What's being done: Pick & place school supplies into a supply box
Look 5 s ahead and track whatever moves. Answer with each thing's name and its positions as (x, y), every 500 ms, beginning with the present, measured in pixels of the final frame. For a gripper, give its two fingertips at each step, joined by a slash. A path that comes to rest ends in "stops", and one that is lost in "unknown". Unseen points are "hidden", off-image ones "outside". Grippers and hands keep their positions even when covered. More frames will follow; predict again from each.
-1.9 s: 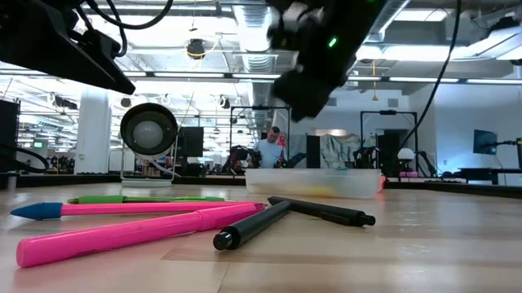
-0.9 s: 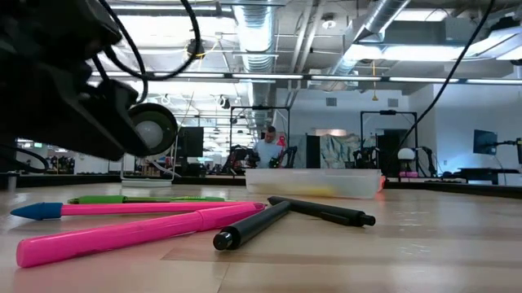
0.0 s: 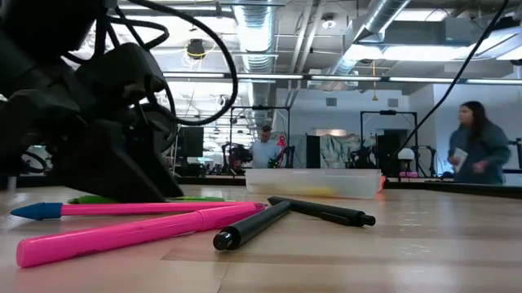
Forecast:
green pen: (148, 200) (148, 200) (156, 198) (168, 196) (179, 193) (236, 152) (280, 134) (299, 141) (305, 139) hidden hidden
robot's left gripper: (182, 198)/(165, 206) (196, 200)/(185, 207) (194, 210)/(187, 213) (181, 221)/(179, 222) (212, 197)/(211, 199) (264, 152)/(263, 154) (302, 122)/(302, 123) (320, 141)/(321, 142) (326, 132)/(327, 133) (326, 128)/(331, 132) (343, 109)/(342, 108)
robot's right gripper: outside outside outside outside outside outside/(448, 1) outside/(447, 0) outside/(446, 1) outside/(446, 1) (448, 0)/(445, 2) (421, 15)/(422, 17)

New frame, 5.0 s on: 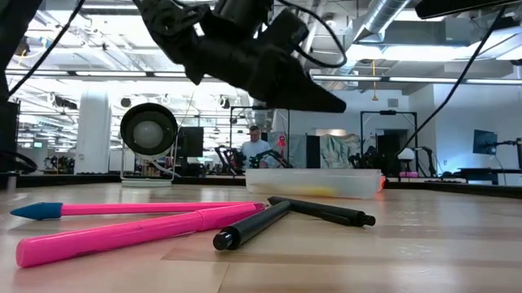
black pen: (323, 212) (323, 212) (323, 212) (323, 212) (323, 212) (323, 212) (322, 210) (320, 209) (324, 206) (325, 198) (321, 167)
robot's left gripper: (343, 109)/(342, 108) (306, 140)/(290, 144) (209, 149)/(166, 165) (125, 97)/(91, 117) (81, 52)/(58, 64) (82, 53)/(59, 64) (82, 54)/(59, 64) (81, 54)/(60, 64) (81, 55)/(59, 65) stops
robot's right gripper: (421, 15)/(422, 17) (424, 5)/(423, 10) (361, 19)/(361, 26) (312, 109)/(318, 111) (304, 167)/(311, 167) (307, 206)/(316, 203) (311, 223)/(321, 218) (320, 224)/(321, 224) (331, 216)/(331, 215) (325, 203)/(325, 203) (315, 175)/(315, 175)

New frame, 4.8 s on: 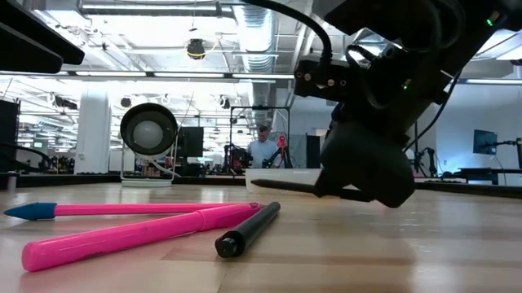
black pen: (320, 190) (323, 132) (315, 131) (316, 142) hidden hidden hidden hidden hidden hidden hidden
pink pencil with blue eraser: (133, 209) (133, 209) (133, 209) (133, 209) (133, 209) (133, 209) (133, 209) (133, 209) (134, 210) (136, 210) (158, 206)
black pen: (248, 230) (248, 230) (248, 230) (248, 230) (248, 230) (248, 230) (248, 230) (248, 230) (252, 230) (264, 231) (279, 233)
robot's left gripper: (81, 58)/(60, 67) (81, 59)/(61, 69) (81, 62)/(61, 72) (80, 66)/(59, 78) (79, 67)/(59, 78) (116, 118)/(104, 133) (157, 156)/(142, 171) (171, 179)/(160, 192) (174, 204)/(164, 218) (155, 233)/(151, 240) (162, 231)/(161, 232)
robot's right gripper: (319, 191)/(319, 191) (313, 134)/(313, 134) (315, 133)/(315, 133) (316, 146)/(317, 145) (314, 149)/(318, 140) (305, 98)/(310, 89) (336, 29)/(339, 23) outside outside outside outside

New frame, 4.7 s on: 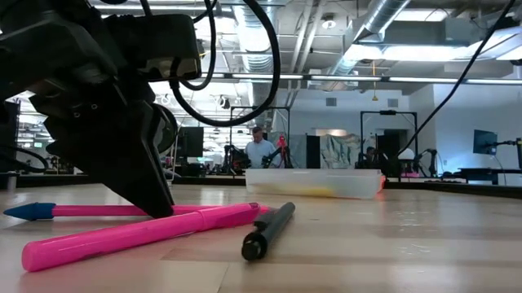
pink pencil with blue eraser: (137, 211) (172, 203) (215, 180) (268, 132) (281, 137) (303, 133) (310, 133) (309, 154) (307, 179) stops
black pen: (268, 231) (287, 234) (298, 235) stops
robot's left gripper: (153, 236)/(151, 239) (178, 220)/(178, 220) (219, 186)/(219, 186) (266, 133)/(266, 133) (278, 137)/(278, 137) (308, 131)/(308, 131) (314, 133)/(314, 133) (311, 134)/(312, 136) (307, 133)/(313, 140) (299, 135)/(302, 144) (265, 118)/(259, 133)

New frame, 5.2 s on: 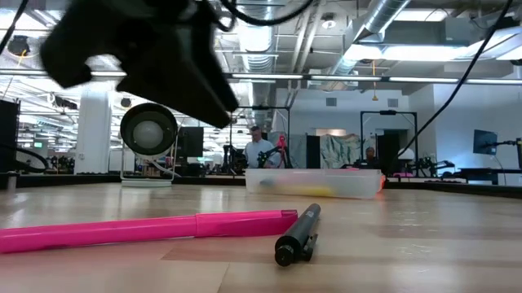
black pen: (298, 235) (298, 235) (298, 235) (298, 229) (299, 223) (311, 218) (341, 215) (405, 216) (451, 217) stops
pink highlighter: (145, 230) (145, 230) (145, 230) (151, 225) (157, 220) (153, 219) stops
robot's left gripper: (237, 109)/(229, 124) (173, 103)/(157, 119) (149, 105)/(133, 120) (149, 106)/(135, 119) (146, 107)/(132, 121) (150, 104)/(139, 118) (149, 104)/(138, 119) (151, 102)/(140, 117) (151, 102)/(140, 117) (152, 102)/(146, 114) (145, 128)/(140, 139)
robot's right gripper: outside (358, 89)/(336, 86) (327, 171)/(306, 161) (327, 169)/(299, 161) (313, 224)/(286, 210) (337, 242)/(334, 240) (386, 255)/(384, 254) (490, 263)/(487, 261) (515, 246)/(511, 243) (505, 245)/(501, 240) (464, 241)/(468, 236)

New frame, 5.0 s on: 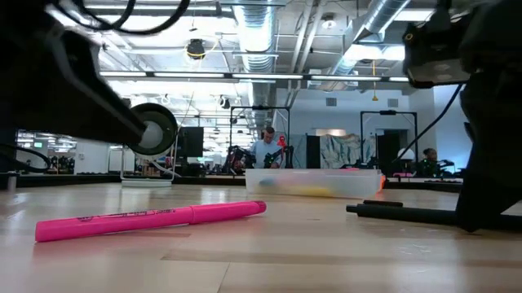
black pen: (451, 217) (451, 217) (451, 216) (435, 215) (411, 205) (406, 198) (388, 121) (347, 118) (323, 123) hidden hidden
robot's left gripper: (145, 128)/(140, 139) (121, 142)/(111, 154) (122, 139)/(113, 149) (123, 138)/(113, 147) (123, 138)/(114, 147) (123, 138)/(114, 147) (123, 138)/(114, 147) (123, 138)/(113, 147) (122, 138)/(113, 148) (121, 141)/(110, 150) (119, 145)/(106, 154)
robot's right gripper: (464, 241)/(468, 236) (439, 239)/(443, 234) (433, 236)/(436, 233) (419, 227)/(420, 226) (392, 205)/(392, 205) (388, 196)/(388, 196) (373, 124)/(373, 124) (334, 115)/(335, 114) (311, 126)/(311, 125) (311, 131)/(314, 128) (301, 129)/(311, 120)

